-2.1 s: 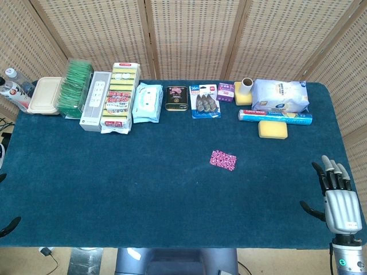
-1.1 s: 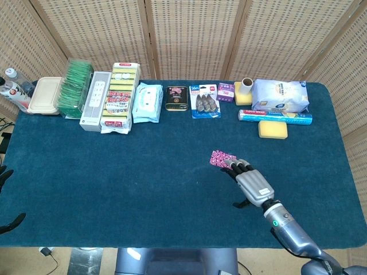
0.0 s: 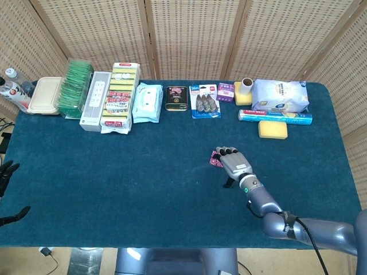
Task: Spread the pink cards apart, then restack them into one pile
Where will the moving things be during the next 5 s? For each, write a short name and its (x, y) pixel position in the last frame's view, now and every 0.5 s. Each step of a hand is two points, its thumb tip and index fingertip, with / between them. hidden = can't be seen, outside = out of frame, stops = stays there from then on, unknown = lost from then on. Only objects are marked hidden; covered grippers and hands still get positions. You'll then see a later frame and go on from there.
pink patterned card: (223, 160) (223, 160) (223, 166) (223, 175) (222, 187) stops
pink patterned card: (223, 160) (223, 160) (224, 161) (224, 162) (224, 162) (224, 162) (222, 163) (208, 170) (196, 175) (193, 176) (193, 176)
right robot hand: (223, 186)/(214, 156) (222, 190)/(212, 161) (224, 199)/(213, 170) (227, 211)/(214, 180) (227, 218)/(211, 187) (226, 202)/(215, 171) (225, 194)/(216, 165) (213, 198)/(203, 169) (201, 204)/(191, 174) (201, 197)/(190, 166) (210, 182)/(203, 151)

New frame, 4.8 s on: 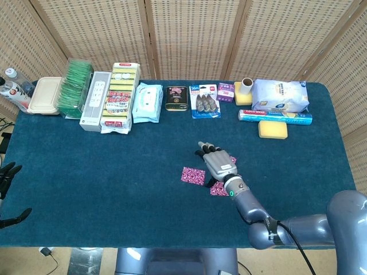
pink patterned card: (224, 160) (224, 160) (224, 160) (224, 160) (224, 160) (224, 160) (224, 160) (224, 161) (224, 161) (212, 166) (198, 172)
right robot hand: (206, 186)/(196, 153) (217, 177)/(213, 147) (222, 172)/(224, 145) (221, 172)/(223, 147) (221, 171)/(223, 149) (221, 170)/(223, 150) (222, 170)/(225, 150) (222, 170)/(225, 150) (223, 170)/(225, 152) (211, 175)/(213, 155) (199, 181)/(201, 161)

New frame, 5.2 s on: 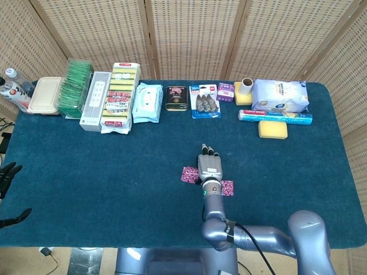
right robot hand: (196, 183)/(198, 163) (191, 184)/(194, 166) (190, 184)/(192, 164) (189, 186)/(191, 164) (190, 186)/(191, 163) (190, 189)/(189, 163) (196, 193)/(191, 167) (207, 202)/(198, 176) (218, 202)/(209, 175) (224, 199)/(216, 171) (222, 199)/(216, 171)

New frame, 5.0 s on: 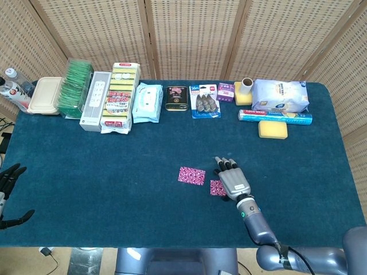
pink patterned card: (222, 188) (222, 188) (222, 188) (222, 188) (221, 188) (216, 185) (204, 182) (195, 179) (192, 177) stops
right robot hand: (222, 199)/(216, 171) (224, 198)/(218, 172) (225, 198)/(221, 174) (225, 198)/(222, 175) (224, 199)/(221, 176) (219, 195)/(218, 172) (209, 192)/(208, 170) (199, 189)/(200, 169) (195, 187)/(198, 167) (193, 187)/(196, 167) (192, 187)/(194, 167)

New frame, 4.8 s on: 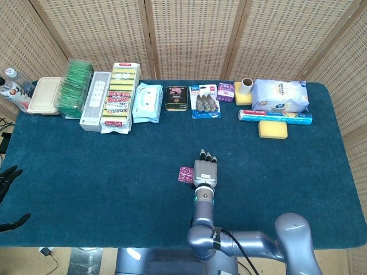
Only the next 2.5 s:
right robot hand: (192, 187)/(194, 167) (193, 187)/(194, 167) (191, 189)/(193, 166) (198, 180)/(194, 152) (228, 175)/(223, 140) (265, 174)/(266, 136)

